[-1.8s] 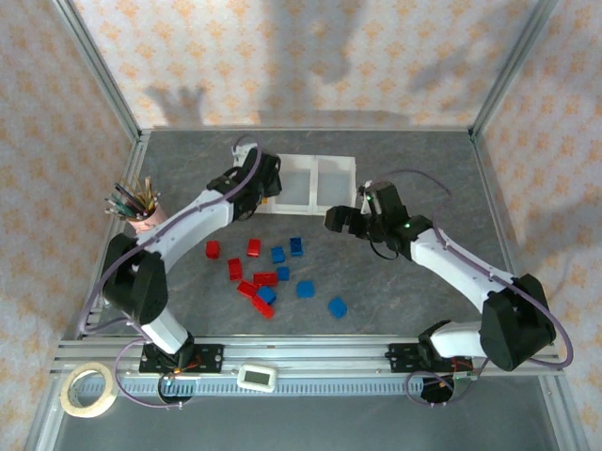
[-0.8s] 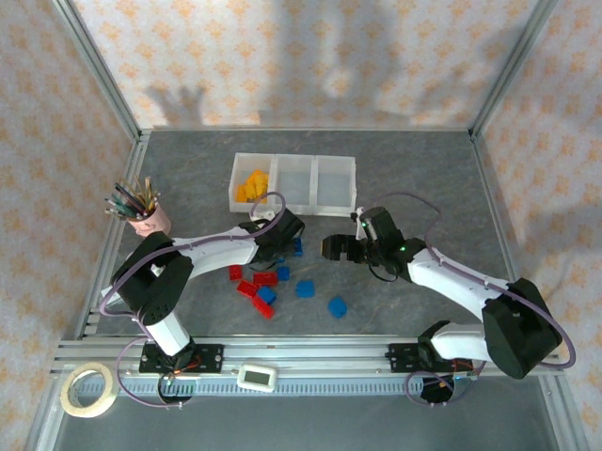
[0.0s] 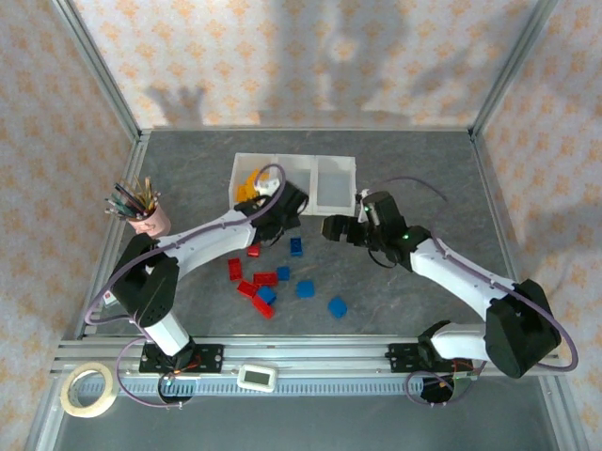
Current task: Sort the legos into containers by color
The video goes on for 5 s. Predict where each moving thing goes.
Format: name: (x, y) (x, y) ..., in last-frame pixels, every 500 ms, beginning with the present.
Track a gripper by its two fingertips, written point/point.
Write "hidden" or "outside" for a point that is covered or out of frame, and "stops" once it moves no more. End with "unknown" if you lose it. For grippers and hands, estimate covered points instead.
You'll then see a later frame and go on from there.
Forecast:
blue lego brick: (296, 246) (296, 246) (296, 246) (296, 246) (296, 246) (296, 246) hidden hidden hidden (290, 195) (289, 195)
robot's left gripper: (278, 216)/(288, 213) (283, 171)/(292, 169) (285, 165)/(301, 162) (275, 179)/(294, 175) (287, 233)/(309, 230) (287, 246)/(306, 243) (293, 244)/(302, 242) (287, 203)/(297, 201) (284, 181)/(295, 179) (282, 181)/(297, 179) (274, 205)/(290, 202)
robot's right gripper: (326, 222)/(354, 225) (343, 210)/(371, 218) (342, 205)/(370, 214) (341, 214)/(369, 220) (335, 246)/(362, 249) (335, 242)/(362, 245) (334, 239)/(362, 241) (333, 217)/(361, 220) (338, 211)/(367, 217) (337, 212)/(365, 218) (332, 223)/(361, 226)

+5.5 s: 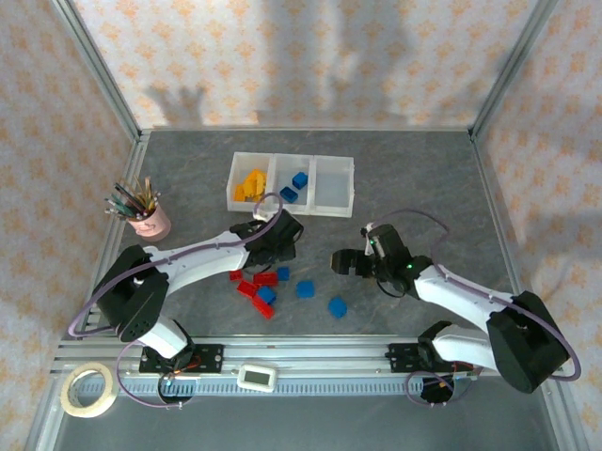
blue lego brick: (283, 273) (283, 273) (283, 273) (293, 258) hidden hidden hidden (280, 179) stops
robot's left gripper: (270, 250)/(288, 247) (276, 264)/(294, 263) (279, 268)/(290, 268) (289, 251)/(300, 251) (282, 179)/(292, 177) (279, 165)/(294, 163) (277, 165)/(293, 163) (282, 225)/(300, 223) (292, 261)/(313, 258) (293, 286)/(315, 284) (297, 286)/(312, 284)
robot's right gripper: (335, 257)/(362, 258) (334, 255)/(361, 256) (333, 252)/(360, 253) (330, 238)/(357, 239) (333, 212)/(362, 217) (336, 212)/(365, 217) (333, 213)/(362, 216) (328, 239)/(357, 239) (334, 258)/(362, 258) stops

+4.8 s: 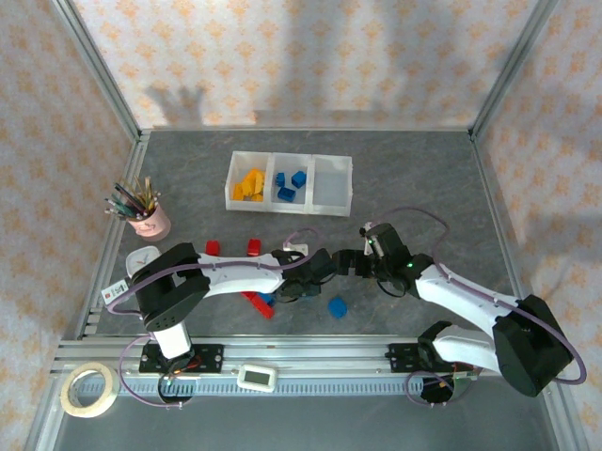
blue lego brick: (305, 289) (305, 283) hidden hidden (284, 184) hidden (284, 184) stops
robot's left gripper: (296, 286)/(313, 284) (299, 275)/(313, 273) (282, 197)/(296, 194) (281, 176)/(295, 174) (278, 168)/(296, 164) (267, 204)/(287, 200) (257, 258)/(278, 254) (257, 275)/(279, 272) (261, 289)/(283, 287) (258, 279)/(282, 277) (259, 291)/(284, 291)
robot's right gripper: (335, 258)/(363, 258) (330, 245)/(359, 245) (330, 218)/(357, 223) (333, 212)/(361, 219) (332, 208)/(359, 214) (326, 221)/(354, 222) (318, 259)/(344, 254) (318, 257)/(344, 253) (321, 259)/(347, 255) stops

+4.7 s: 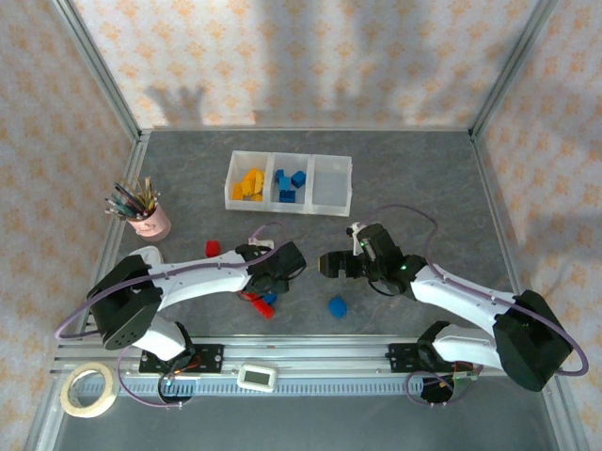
blue lego brick: (268, 296) (274, 299) (277, 301) (277, 300) hidden hidden hidden hidden (289, 171) stops
robot's left gripper: (254, 283)/(279, 281) (265, 294)/(289, 294) (268, 294)/(294, 295) (273, 295)/(290, 297) (279, 282)/(295, 283) (264, 199)/(279, 195) (282, 164)/(297, 162) (280, 159)/(302, 156) (267, 183)/(299, 180) (258, 245)/(288, 244) (256, 259)/(285, 257)
robot's right gripper: (322, 259)/(349, 255) (322, 258)/(349, 255) (322, 258)/(350, 254) (323, 258)/(350, 254) (327, 249)/(355, 247) (339, 222)/(368, 224) (340, 208)/(370, 212) (339, 211)/(370, 214) (334, 237)/(366, 236) (323, 276)/(351, 271) (324, 307)/(345, 301)

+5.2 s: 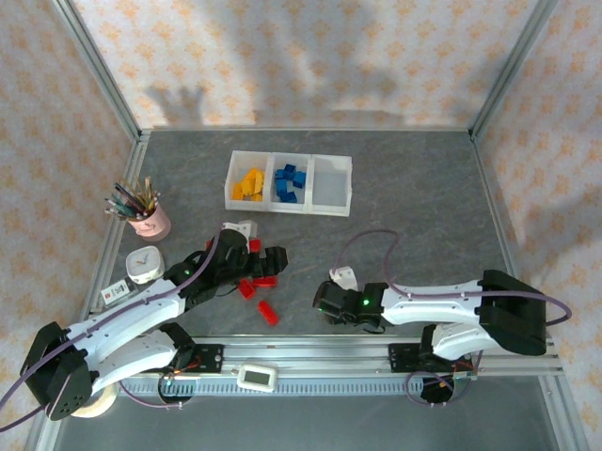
robot's left gripper: (257, 258)/(285, 255) (258, 256)/(286, 253) (244, 231)/(274, 223) (231, 213)/(261, 200) (228, 211)/(257, 198) (219, 231)/(248, 218) (213, 244)/(242, 231) (206, 249)/(235, 233) (203, 252)/(233, 236) (202, 252)/(232, 236) (207, 250)/(236, 235)
robot's right gripper: (328, 305)/(346, 300) (333, 295)/(341, 292) (305, 215)/(314, 215) (289, 168)/(298, 168) (286, 169)/(306, 166) (281, 227)/(304, 219) (274, 260)/(298, 249) (259, 276)/(281, 260) (256, 283)/(273, 265) (261, 277)/(269, 269) (266, 259)/(271, 255)

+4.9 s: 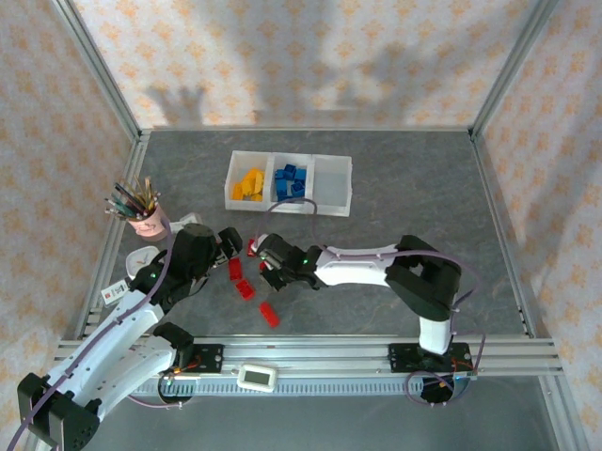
red lego brick: (269, 271) hidden hidden hidden (326, 183) stops
robot's left gripper: (204, 251)/(233, 236) (227, 230)/(256, 218) (239, 216)/(268, 205) (235, 212)/(263, 201) (208, 228)/(237, 214) (192, 239)/(221, 222) (190, 241)/(218, 223) (191, 241)/(220, 224) (211, 237)/(239, 222) (238, 221)/(266, 210) (238, 215)/(266, 204)
robot's right gripper: (265, 269)/(269, 265) (314, 197)/(321, 196) (317, 169)/(327, 168) (314, 170)/(332, 169) (267, 222)/(292, 217) (239, 238)/(266, 233) (248, 239)/(269, 235) (259, 239)/(267, 237) (283, 202)/(293, 201) (325, 175)/(334, 176) (316, 172)/(334, 172)

